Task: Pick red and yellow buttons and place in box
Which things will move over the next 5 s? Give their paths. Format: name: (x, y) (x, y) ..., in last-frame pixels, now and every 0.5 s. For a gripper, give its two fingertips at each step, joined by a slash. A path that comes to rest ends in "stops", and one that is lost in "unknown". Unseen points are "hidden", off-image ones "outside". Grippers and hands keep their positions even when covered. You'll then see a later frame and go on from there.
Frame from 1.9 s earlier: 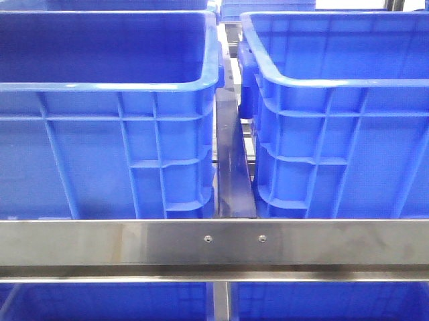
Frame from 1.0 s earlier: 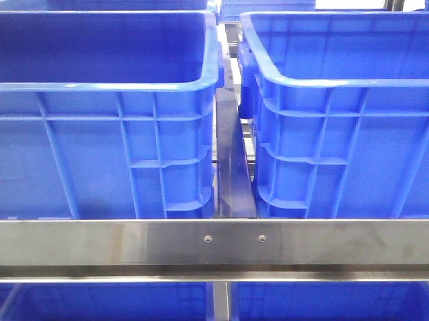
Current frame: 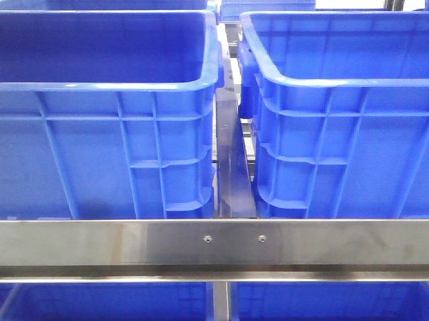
left gripper: outside outside outside (43, 84)/(100, 82) (58, 116)/(106, 114) (71, 127)/(102, 123) (66, 80)/(89, 73) outside outside outside outside

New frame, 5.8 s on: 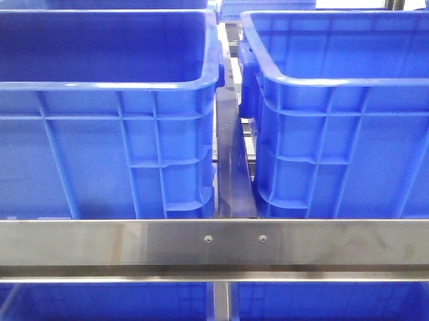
red push button: hidden hidden hidden hidden hidden hidden hidden hidden (365, 51) (353, 72) (349, 82)
right gripper: outside outside outside outside outside outside outside outside (359, 29)/(387, 31) (343, 58)/(370, 59) (338, 69)/(365, 71)

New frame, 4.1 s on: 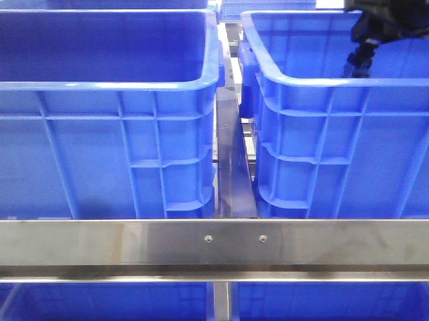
red push button: (361, 59) (351, 76) (349, 84) hidden hidden hidden hidden hidden hidden hidden hidden
right gripper: (355, 39)/(382, 41) (340, 62)/(367, 64) (338, 71)/(364, 73) (327, 79)/(364, 81) (327, 54)/(369, 55) outside outside outside outside outside outside

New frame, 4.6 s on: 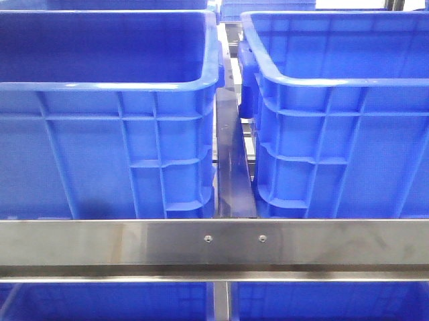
left gripper: outside outside outside (0, 120)/(19, 116) (0, 92)/(11, 85) (0, 58)/(6, 48) outside outside outside outside outside

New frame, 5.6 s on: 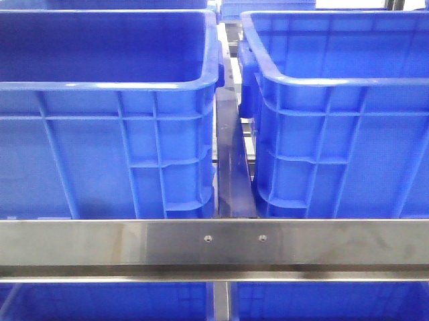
yellow push button: hidden hidden hidden hidden hidden hidden (428, 64) hidden hidden hidden (414, 88)
right gripper: outside outside outside outside outside outside (426, 44)/(428, 46) (406, 68)/(426, 70) (397, 82)/(422, 84) (390, 86)/(428, 88) outside

